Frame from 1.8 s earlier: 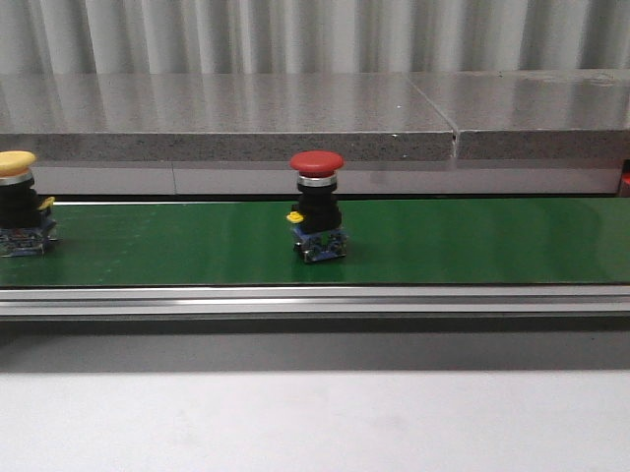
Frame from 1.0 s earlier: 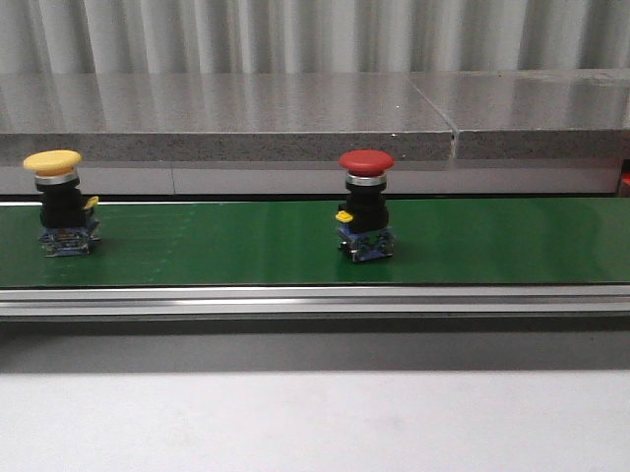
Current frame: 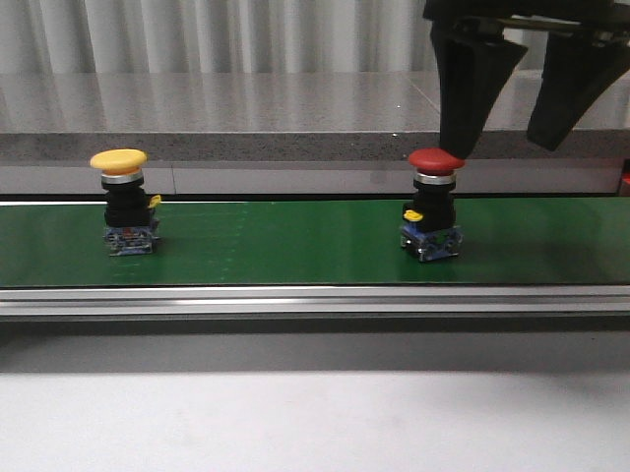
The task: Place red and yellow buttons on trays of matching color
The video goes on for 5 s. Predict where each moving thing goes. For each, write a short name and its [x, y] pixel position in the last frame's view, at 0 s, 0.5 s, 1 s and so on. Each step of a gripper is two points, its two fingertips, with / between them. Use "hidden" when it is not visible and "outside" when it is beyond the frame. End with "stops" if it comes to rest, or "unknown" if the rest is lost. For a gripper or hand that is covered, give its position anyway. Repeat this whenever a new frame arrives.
red mushroom button: [433, 205] [465, 201] [490, 188] hidden hidden hidden hidden hidden hidden hidden hidden
yellow mushroom button: [126, 203] [158, 202] [191, 202] [222, 202] [255, 201] [288, 201] [321, 201] [352, 200] [382, 200] [414, 199] [447, 199]
black robot gripper: [455, 156]/[542, 147] [434, 187]/[499, 178] [467, 171]/[504, 169] outside outside outside outside outside outside outside outside

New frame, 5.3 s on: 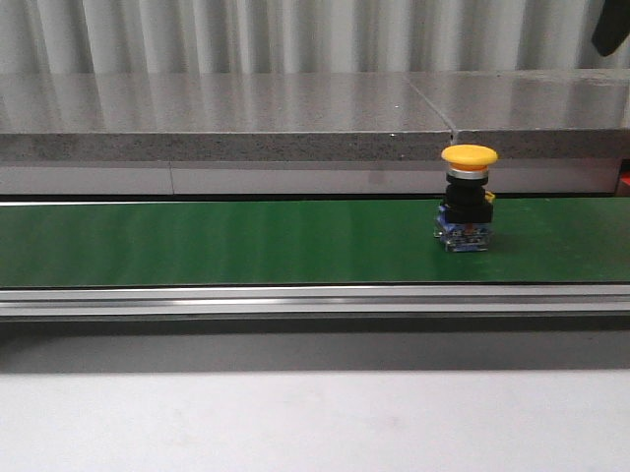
yellow mushroom button: [467, 199] [500, 199] [534, 199] [571, 164] hidden hidden hidden hidden hidden hidden hidden
black robot gripper: [602, 53]/[628, 57] [521, 113]/[600, 116] [496, 191]/[560, 193] [536, 156]/[584, 163] outside outside outside outside outside outside outside

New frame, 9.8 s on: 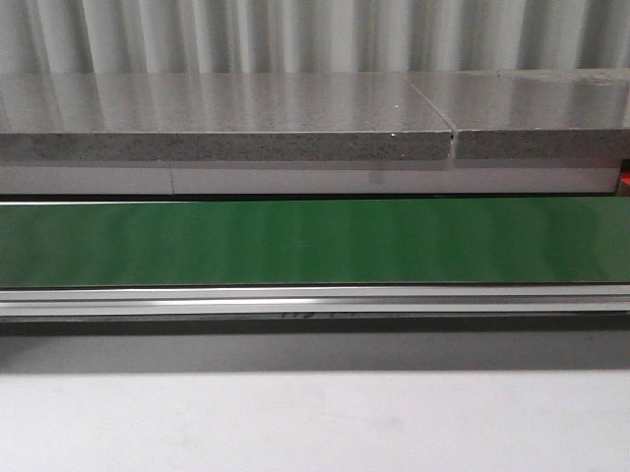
red mushroom button: hidden hidden hidden hidden hidden hidden hidden hidden [1, 201] [11, 188] [38, 186]

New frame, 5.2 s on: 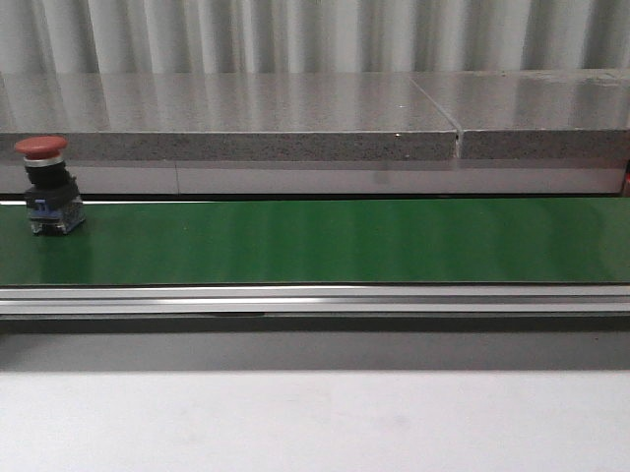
red mushroom button: [50, 186] [77, 186] [104, 186] [132, 186] [163, 185] [190, 185] [219, 185] [248, 185] [277, 184] [306, 184] [335, 183]
yellow mushroom button: hidden hidden hidden hidden hidden hidden hidden hidden hidden [39, 199] [69, 198]

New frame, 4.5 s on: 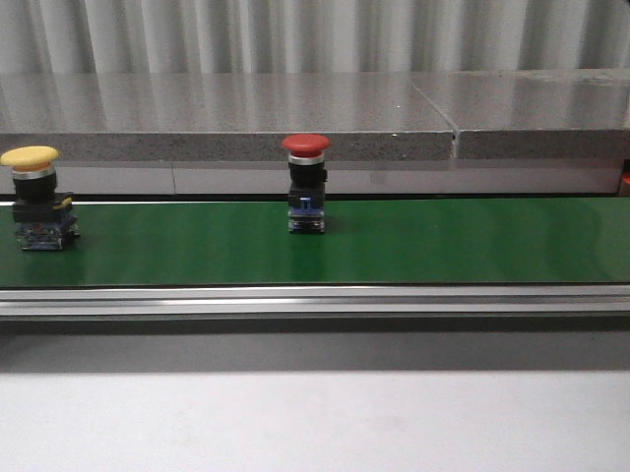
red mushroom button: [306, 184] [335, 183] [363, 183] [391, 182] [425, 155] [564, 70] hidden hidden hidden hidden hidden
yellow mushroom button: [39, 199] [69, 198] [98, 198] [129, 198] [158, 198] [184, 197] [215, 197] [250, 197] [282, 196] [314, 196] [344, 195]
black robot gripper: outside outside [351, 134]/[428, 129] [374, 170]/[424, 163] [407, 161]/[445, 155] [544, 70]/[585, 70] outside outside outside outside outside

